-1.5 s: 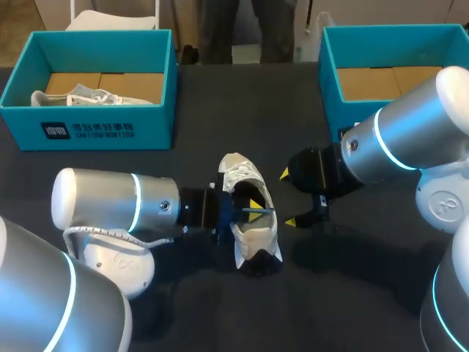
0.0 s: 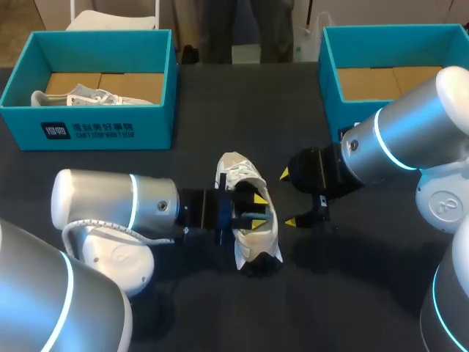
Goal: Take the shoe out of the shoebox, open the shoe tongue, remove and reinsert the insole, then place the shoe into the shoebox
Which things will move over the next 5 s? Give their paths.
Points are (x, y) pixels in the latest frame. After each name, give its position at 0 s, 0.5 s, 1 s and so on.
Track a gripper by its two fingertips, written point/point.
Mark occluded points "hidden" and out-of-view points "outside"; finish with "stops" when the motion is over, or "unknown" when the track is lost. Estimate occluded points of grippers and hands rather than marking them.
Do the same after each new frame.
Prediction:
robot's left gripper: (265, 205)/(264, 219) (261, 203)/(260, 218) (260, 216)/(260, 219) (265, 211)/(264, 222) (266, 204)/(265, 221) (269, 200)/(267, 219) (267, 189)/(261, 222) (260, 177)/(243, 215) (243, 167)/(213, 200) (226, 170)/(183, 187) (226, 174)/(180, 179)
robot's right gripper: (290, 222)/(285, 183) (290, 222)/(285, 183) (290, 222)/(285, 183) (290, 222)/(285, 183) (290, 222)/(285, 183) (290, 222)/(285, 183) (290, 222)/(285, 183) (290, 222)/(285, 183) (302, 220)/(299, 182) (332, 209)/(325, 171) (364, 187)/(355, 150)

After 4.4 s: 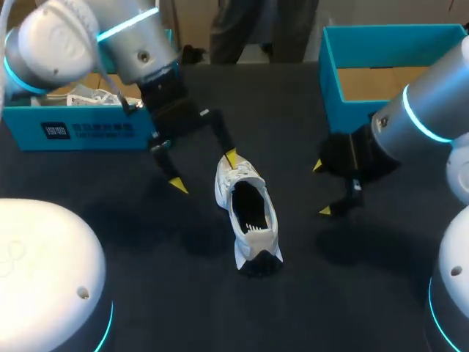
robot's left gripper: (230, 169)/(188, 190) (226, 173)/(180, 180) (230, 165)/(186, 170) (232, 177)/(221, 179) (251, 199)/(251, 199) (251, 214)/(250, 214) (251, 229)/(250, 229) (258, 227)/(257, 227) (257, 239)/(256, 240) (262, 232)/(261, 232) (250, 209)/(249, 210)
robot's right gripper: (325, 212)/(320, 174) (358, 191)/(349, 154) (386, 174)/(375, 136) (392, 169)/(383, 131) stops

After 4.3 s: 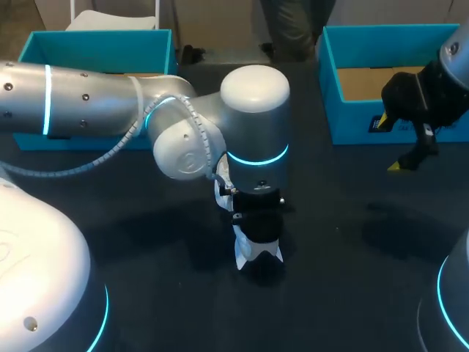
robot's left gripper: (260, 242)/(259, 242) (255, 217)/(255, 217) (255, 203)/(238, 208) (263, 205)/(224, 210) (269, 190)/(229, 196) (259, 168)/(233, 175) (254, 184)/(236, 188) (257, 197)/(240, 202) (250, 191)/(228, 205) (253, 186)/(221, 210) (252, 184)/(235, 216)

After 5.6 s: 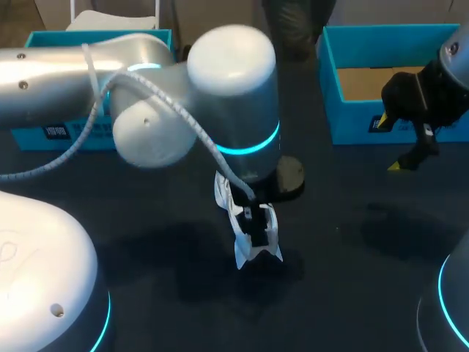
white sneaker: (248, 213) (248, 213) (248, 213) (246, 208) (242, 199) (236, 172) (229, 145) (229, 134) (204, 113) (170, 90) (135, 68)
black insole: (249, 211) hidden hidden hidden hidden (234, 159) (230, 145) (229, 134) (204, 111) (169, 86) (133, 63)
robot's left gripper: (254, 205)/(262, 243) (251, 224)/(260, 257) (256, 237)/(264, 266) (260, 255)/(262, 262) (259, 253)/(260, 259) (255, 224)/(256, 229) (243, 192)/(244, 196) (241, 182)/(241, 186) (206, 146)/(206, 149) (162, 115)/(160, 118) (116, 92)/(114, 95)

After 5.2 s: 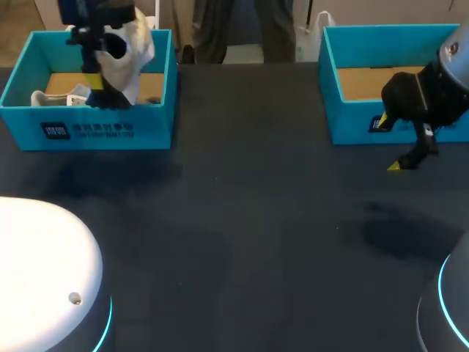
white sneaker: (121, 59) (82, 45) (58, 37) (40, 29) (32, 20) (35, 19) (42, 18) (49, 16) (60, 20) (67, 37) (73, 42)
black insole: (118, 54) (79, 40) (56, 32) (38, 24) (31, 17) (34, 16) (38, 15) (42, 13) (50, 15) hidden hidden
robot's left gripper: (100, 86)/(97, 88) (62, 70)/(60, 72) (41, 61)/(40, 64) (39, 52)/(38, 54) (37, 42)/(37, 44) (37, 39)/(36, 41) (20, 36)/(17, 38) (6, 31)/(1, 32) (4, 28)/outside (6, 34)/(1, 33) (13, 41)/(8, 40)

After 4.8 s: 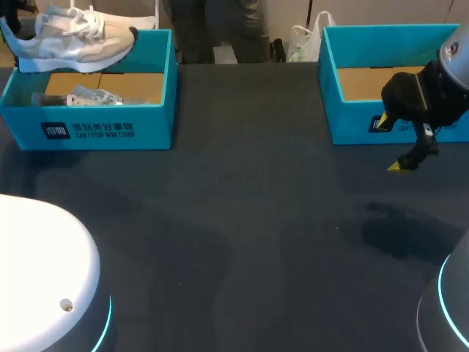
white sneaker: (71, 40) (76, 44) (85, 53) (94, 61) (102, 70) (104, 72) stops
robot's left gripper: (11, 40)/(5, 38) (16, 43)/(11, 42) (29, 53)/(23, 52) (39, 60)/(34, 59) (48, 69)/(43, 68) (51, 73)/(47, 72) (55, 73)/(42, 69) (59, 67)/(39, 62) (60, 55)/(31, 50) (37, 43)/(12, 40) (28, 57)/outside

